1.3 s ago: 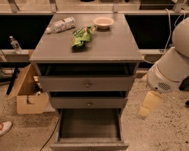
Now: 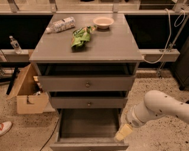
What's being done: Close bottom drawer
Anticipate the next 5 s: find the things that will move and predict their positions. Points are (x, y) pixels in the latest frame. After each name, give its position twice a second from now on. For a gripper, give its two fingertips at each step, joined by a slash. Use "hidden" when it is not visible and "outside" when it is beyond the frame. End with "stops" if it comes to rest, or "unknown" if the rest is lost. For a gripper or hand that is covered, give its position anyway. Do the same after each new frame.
robot gripper with yellow fingers: (117, 140)/(124, 113) (116, 141)/(124, 115) (115, 146)/(121, 121) (113, 149)/(117, 129) (112, 148)/(114, 137) (113, 146)/(113, 144) (115, 147)/(115, 145) (117, 149)/(117, 147) (118, 150)/(118, 149) (118, 150)/(117, 150) (117, 150)/(117, 150)

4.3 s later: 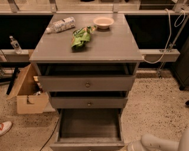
gray drawer with round knob: (89, 130) (89, 130) (89, 128) (89, 127) (89, 126) (89, 125) (89, 124) (89, 120) (89, 117) (89, 114) (89, 113)
robot gripper with yellow fingers: (118, 150)/(118, 150) (117, 150)/(117, 150) (116, 150)/(116, 150) (115, 150)/(115, 148) (114, 149)/(114, 147) (112, 144)/(112, 143) (109, 140)/(109, 138) (108, 134)/(109, 132) (108, 128)/(109, 127) (109, 123)/(109, 121) (109, 120)/(109, 119)

